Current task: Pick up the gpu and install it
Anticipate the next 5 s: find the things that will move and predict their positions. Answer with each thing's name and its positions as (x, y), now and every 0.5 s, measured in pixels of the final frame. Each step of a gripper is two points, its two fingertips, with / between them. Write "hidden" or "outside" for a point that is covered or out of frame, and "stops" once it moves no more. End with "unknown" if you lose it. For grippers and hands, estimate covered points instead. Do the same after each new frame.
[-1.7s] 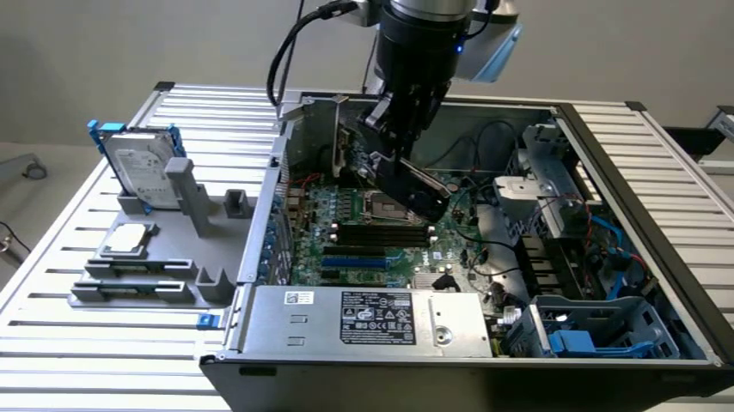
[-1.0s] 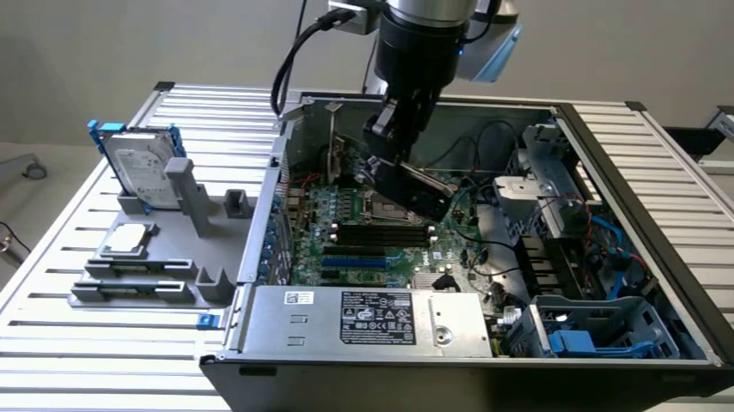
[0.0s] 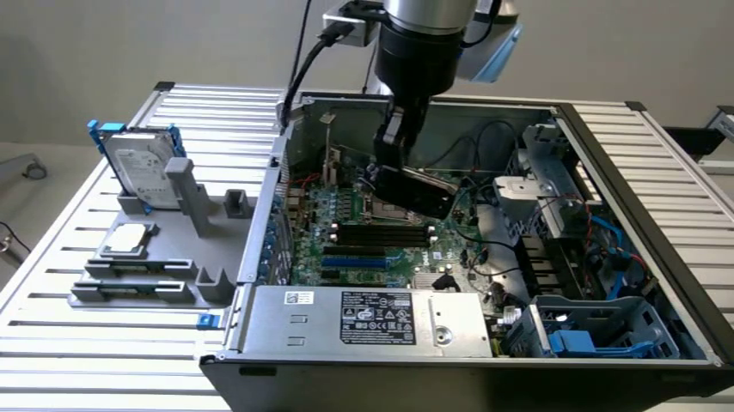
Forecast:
black graphics card: (393, 181) (394, 182) (395, 183) (394, 187) (393, 192) (393, 199) (392, 205) (390, 211) (384, 213) (378, 216) (373, 220)
gripper: (394, 170)/(390, 178) (395, 171)/(392, 180) (394, 172)/(392, 181) (393, 176)/(391, 185) (393, 181)/(392, 191) (392, 187)/(391, 197) (391, 193)/(391, 203) (390, 198)/(390, 208) (388, 201)/(389, 211) (380, 203)/(381, 213) (372, 207)/(373, 217)

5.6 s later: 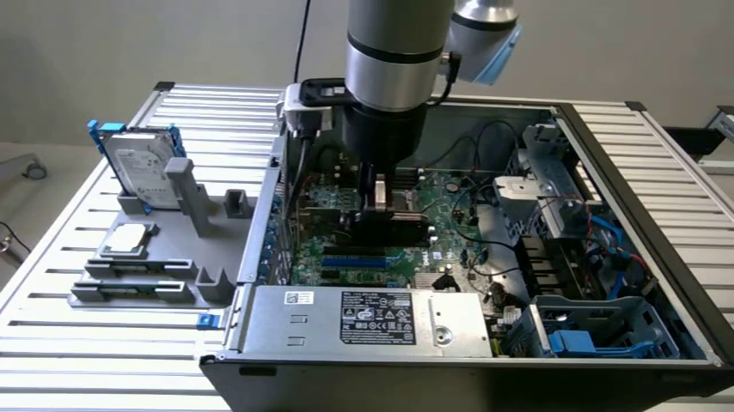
black graphics card: (366, 227) (360, 229) (358, 230) (358, 231) (356, 234) (355, 236) (353, 240) stops
gripper: (366, 215)/(367, 225) (358, 218)/(359, 228) (359, 218)/(359, 229) (358, 219)/(359, 229) (357, 222)/(358, 232) (356, 225)/(357, 235) (355, 229)/(356, 239) (354, 232)/(354, 242) stops

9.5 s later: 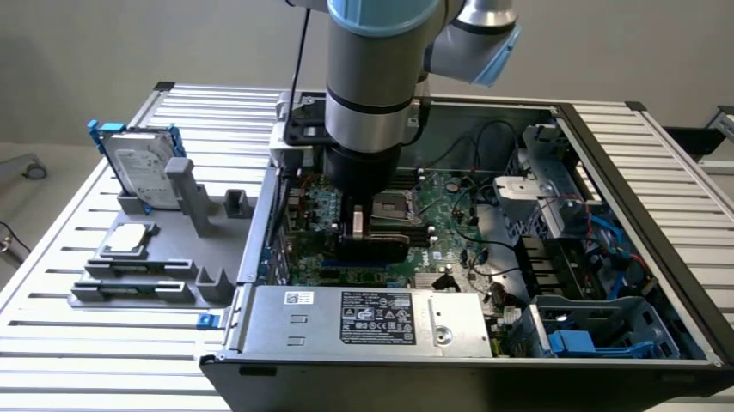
gripper: (349, 237)/(350, 247) (349, 238)/(350, 248) (349, 239)/(349, 249) (349, 232)/(350, 252) (349, 218)/(350, 248) (351, 207)/(352, 236) (357, 204)/(357, 217) (357, 208)/(357, 210) stops

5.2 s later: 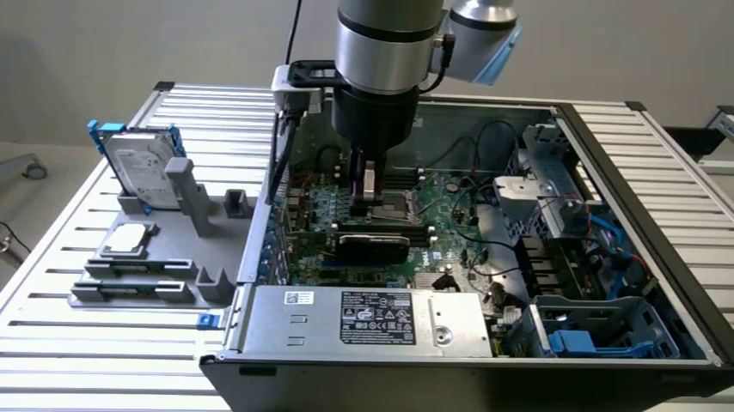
gripper: (357, 211)/(357, 212) (356, 214)/(356, 215) (353, 219)/(353, 219) (352, 223)/(352, 223) (352, 227)/(352, 227) (353, 231)/(353, 231) (354, 232)/(354, 232) (353, 228)/(353, 228) (350, 220)/(350, 221) (332, 220)/(332, 220) (321, 217)/(321, 217)

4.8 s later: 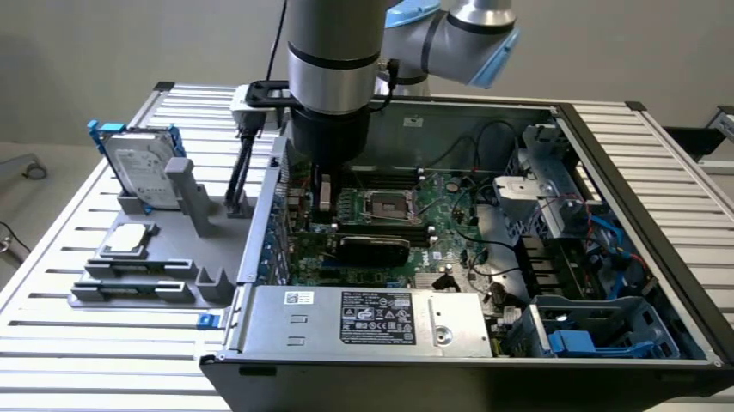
gripper: (323, 219)/(323, 219) (318, 216)/(318, 216) (309, 218)/(309, 219) (303, 220)/(303, 220) (300, 218)/(300, 219) (296, 218)/(296, 218) (293, 218)/(293, 218) stops

